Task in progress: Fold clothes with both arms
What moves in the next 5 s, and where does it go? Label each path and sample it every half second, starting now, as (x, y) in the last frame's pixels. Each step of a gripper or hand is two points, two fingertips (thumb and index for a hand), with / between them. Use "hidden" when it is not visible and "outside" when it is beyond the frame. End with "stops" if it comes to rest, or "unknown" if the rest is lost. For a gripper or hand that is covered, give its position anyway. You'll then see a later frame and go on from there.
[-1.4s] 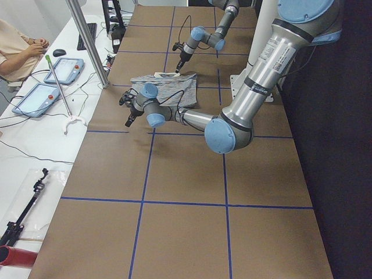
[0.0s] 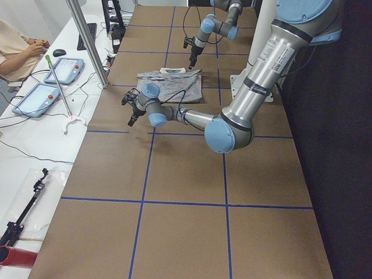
robot's left gripper: (130, 125)/(137, 115) (130, 125)/(137, 114) (131, 124)/(138, 113) (132, 123)/(138, 113) (132, 123)/(139, 112) (133, 123)/(140, 112) (134, 123)/(141, 112) (135, 120)/(141, 109) stops
robot's right gripper: (189, 69)/(190, 61) (198, 73)/(196, 65) (200, 73)/(199, 70) (198, 69)/(198, 69) (198, 67)/(198, 67) (205, 69)/(205, 69) (205, 70)/(204, 66) (191, 71)/(190, 62) (183, 75)/(182, 65) (183, 76)/(182, 66) (181, 73)/(180, 64)

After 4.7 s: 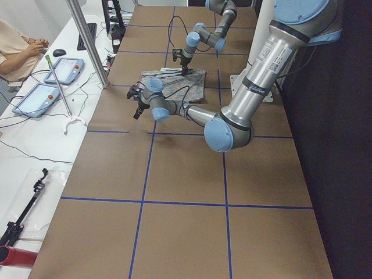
striped shirt: (173, 85) (173, 85) (173, 85) (173, 85) (173, 85) (173, 85) (171, 83) (169, 80) stops
robot's right gripper: (183, 76)/(182, 66) (178, 69)/(177, 59) (175, 63)/(174, 53) (168, 67)/(168, 58) (164, 73)/(164, 63) (166, 76)/(166, 66) (166, 77)/(166, 66) (164, 71)/(163, 60) (160, 61)/(159, 51) (157, 61)/(156, 51) (152, 65)/(151, 55)

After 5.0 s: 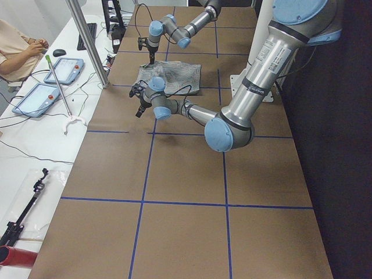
robot's left gripper: (138, 116)/(145, 105) (138, 115)/(145, 105) (138, 114)/(145, 104) (141, 109)/(147, 97) (163, 97)/(165, 84) (184, 88)/(184, 75) (192, 88)/(190, 75) (195, 92)/(192, 81) (195, 93)/(193, 86) (196, 94)/(194, 88) (196, 92)/(196, 92)
robot's right gripper: (151, 65)/(151, 55) (152, 66)/(151, 56) (149, 56)/(147, 46) (149, 53)/(148, 44) (166, 51)/(166, 44) (184, 50)/(186, 45) (187, 51)/(191, 50) (185, 49)/(190, 52) stops

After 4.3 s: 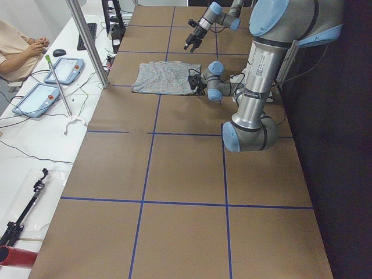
robot's left gripper: (196, 94)/(194, 87) (196, 93)/(195, 90) (197, 92)/(197, 91) (198, 92)/(198, 92) (201, 93)/(201, 93) (201, 93)/(201, 93) (202, 93)/(202, 93) stops
robot's right gripper: (185, 50)/(191, 53) (185, 51)/(191, 54) (186, 52)/(192, 54) (189, 55)/(195, 57) (195, 62)/(201, 62) (197, 70)/(203, 69) (196, 72)/(203, 69) (197, 74)/(203, 70) (197, 77)/(203, 73) stops

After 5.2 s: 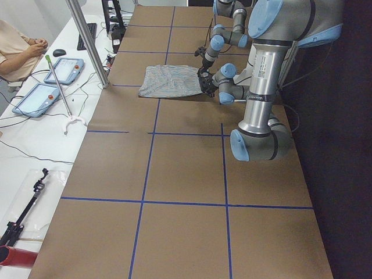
striped shirt: (173, 81) (174, 81) (174, 81) (176, 80) (179, 79) (183, 82) (183, 85) stops
hand on the left: (42, 45)/(46, 48) (42, 45)/(46, 48) (42, 45)/(46, 48) (42, 44)/(45, 49) (41, 44)/(45, 49) (41, 44)/(45, 49) (41, 45)/(44, 49) (41, 45)/(44, 49) (23, 29)/(25, 29) (2, 8)/(1, 3) (3, 9)/(2, 4)
hand on the right: (42, 40)/(47, 44) (42, 40)/(47, 44) (42, 40)/(47, 44) (43, 40)/(47, 45) (44, 40)/(48, 45) (43, 40)/(47, 45) (43, 40)/(47, 45) (43, 41)/(47, 46) (42, 42)/(45, 48) (40, 44)/(44, 51) (40, 44)/(44, 51)
robot's left gripper: (205, 92)/(205, 92) (205, 92)/(205, 92) (205, 92)/(205, 92) (205, 90)/(205, 90) (208, 77)/(208, 77) (213, 68)/(213, 68) (194, 72)/(194, 72) (177, 79)/(177, 79) (169, 88)/(169, 88) (168, 91)/(168, 91) (168, 91)/(168, 91)
robot's right gripper: (199, 77)/(205, 72) (200, 77)/(205, 72) (200, 76)/(203, 74) (202, 73)/(202, 72) (205, 63)/(206, 63) (210, 57)/(211, 56) (198, 60)/(198, 60) (183, 68)/(183, 68) (179, 73)/(180, 73) (177, 74)/(177, 73) (173, 71)/(174, 71)

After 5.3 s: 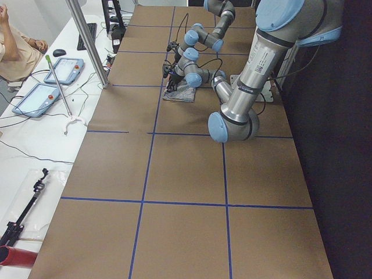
hand on the left: (3, 10)/(3, 5) (4, 10)/(3, 5) (6, 15)/(8, 10) (26, 24)/(28, 21) (30, 24)/(34, 22) (35, 27)/(39, 27) (41, 35)/(45, 35) (47, 42)/(51, 44) stops
hand on the right: (41, 44)/(44, 51) (41, 44)/(44, 51) (41, 45)/(45, 52) (41, 45)/(44, 52) (41, 45)/(44, 52) (42, 44)/(45, 50) (44, 41)/(48, 46) (45, 39)/(50, 42) stops
robot's left gripper: (168, 91)/(168, 90) (162, 93)/(164, 84) (161, 94)/(164, 83) (161, 94)/(164, 83) (161, 95)/(164, 84) (167, 96)/(169, 85) (170, 98)/(170, 87) (168, 101)/(168, 91) (154, 106)/(156, 97) (143, 104)/(147, 94) (142, 104)/(147, 93)
robot's right gripper: (172, 72)/(174, 70) (173, 74)/(177, 67) (181, 80)/(183, 72) (175, 79)/(177, 70) (158, 69)/(160, 59) (150, 60)/(152, 51) (150, 60)/(151, 51) (150, 60)/(151, 51) (152, 62)/(154, 53) (161, 69)/(163, 61) (170, 74)/(171, 70)

